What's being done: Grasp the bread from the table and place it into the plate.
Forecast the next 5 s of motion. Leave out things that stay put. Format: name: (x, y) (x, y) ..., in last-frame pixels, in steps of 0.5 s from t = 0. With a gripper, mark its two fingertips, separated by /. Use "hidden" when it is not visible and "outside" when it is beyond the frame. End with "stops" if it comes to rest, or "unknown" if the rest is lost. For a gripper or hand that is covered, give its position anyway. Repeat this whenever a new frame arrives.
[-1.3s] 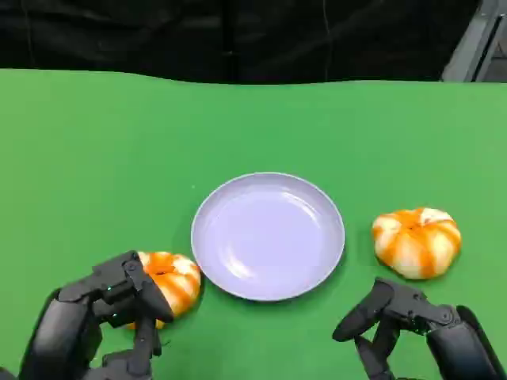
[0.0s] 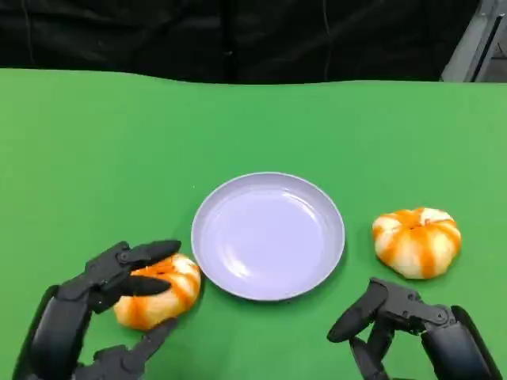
orange-striped round bread: (154, 290) (154, 290) (154, 290) (157, 288) (155, 271) (147, 242) (178, 228) (260, 209) (271, 205) (267, 225) (258, 240)
left gripper: (173, 321)/(179, 245) (148, 322)/(155, 227) (139, 326)/(161, 246) (143, 324)/(172, 263) (145, 303)/(168, 256) (134, 279)/(159, 239) (164, 271)/(189, 230) (243, 247)/(269, 209) (258, 240)/(284, 203) (263, 250)/(291, 195) (248, 264)/(277, 200)
right gripper: (353, 339)/(330, 338) (348, 339)/(324, 339) (349, 342)/(326, 342) (351, 347)/(327, 345) (350, 347)/(326, 346) (347, 344)/(322, 343) (338, 346)/(313, 345) (351, 344)/(327, 342) (350, 347)/(325, 346) stops

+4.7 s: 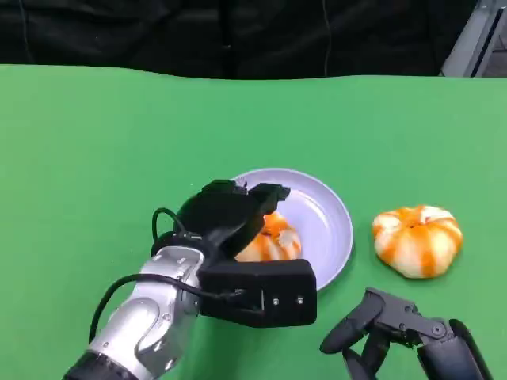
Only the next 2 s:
left gripper: (260, 258)/(288, 191) (239, 267)/(269, 206) (203, 286)/(238, 243) (156, 311)/(199, 295) (128, 326)/(175, 327)

